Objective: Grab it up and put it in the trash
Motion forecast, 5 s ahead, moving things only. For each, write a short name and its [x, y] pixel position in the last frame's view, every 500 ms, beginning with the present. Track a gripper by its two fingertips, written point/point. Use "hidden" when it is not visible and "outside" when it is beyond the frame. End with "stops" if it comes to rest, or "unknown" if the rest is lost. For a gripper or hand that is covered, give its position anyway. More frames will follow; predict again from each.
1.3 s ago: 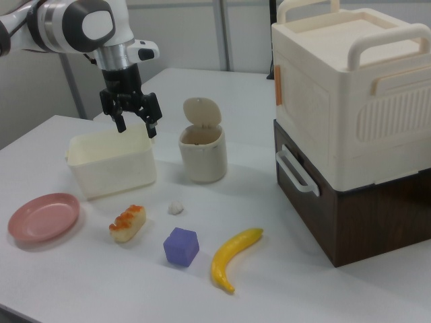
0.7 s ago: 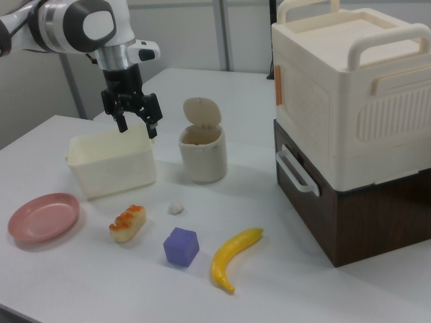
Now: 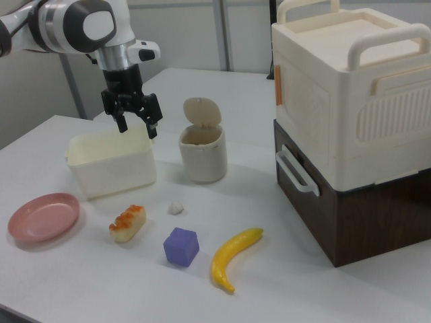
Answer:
crumpled white paper ball: [176, 208] [176, 208] [176, 208] [176, 208] [176, 208] [176, 208] [176, 208] [176, 204] [176, 194] [176, 188] hidden
gripper: [157, 138]/[130, 133] [157, 139]/[130, 134] [157, 139]/[130, 134] [157, 139]/[130, 134] [158, 140]/[131, 135] [179, 157]/[153, 152] [190, 188]/[165, 183] [190, 208]/[168, 205] [187, 210]/[180, 209] [198, 162]/[192, 162] [212, 122]/[208, 121]

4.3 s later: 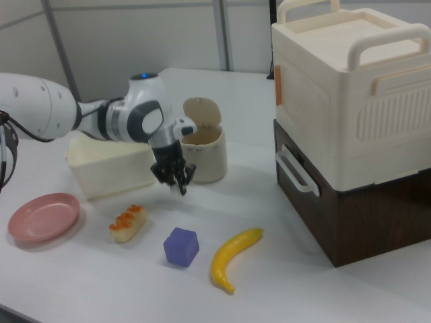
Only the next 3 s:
gripper: [189, 195]/[183, 195] [208, 131]/[202, 130] [215, 123]/[204, 121] [218, 123]/[195, 116] [189, 144]/[167, 137] [154, 141]/[130, 136] [152, 143]/[125, 140]

